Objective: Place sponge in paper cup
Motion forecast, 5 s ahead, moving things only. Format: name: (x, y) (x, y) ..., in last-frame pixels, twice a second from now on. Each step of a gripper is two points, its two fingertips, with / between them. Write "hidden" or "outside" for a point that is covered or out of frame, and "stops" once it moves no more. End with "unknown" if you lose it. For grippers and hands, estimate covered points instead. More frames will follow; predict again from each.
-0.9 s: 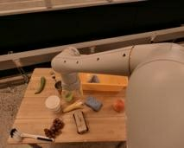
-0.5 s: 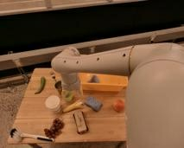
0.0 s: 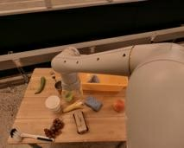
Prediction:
robot's right gripper: (64, 97)/(82, 95) (64, 97)/(82, 95) (64, 97)/(82, 95) (65, 97)/(82, 95) (76, 101)/(92, 99) (79, 104)/(94, 98) (83, 104)/(97, 97) (86, 104)/(99, 97) (87, 104)/(100, 97) (85, 105)/(97, 97) (84, 107)/(96, 99)

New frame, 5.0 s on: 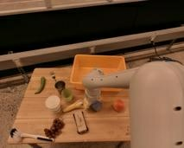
blue sponge: (93, 104) (94, 104) (94, 101) (89, 95) (76, 93) (68, 93) (64, 93) (61, 93) (58, 94) (56, 96) (55, 97)
robot's right gripper: (84, 107)/(96, 99) (85, 108)/(96, 101) (90, 102)/(93, 100) (88, 94)/(89, 94) (73, 93)/(75, 93) (66, 92)/(67, 91) (60, 92)/(62, 92) (57, 93)/(58, 92) (54, 94)/(56, 94) (50, 96)/(54, 94) (43, 99)/(58, 92)

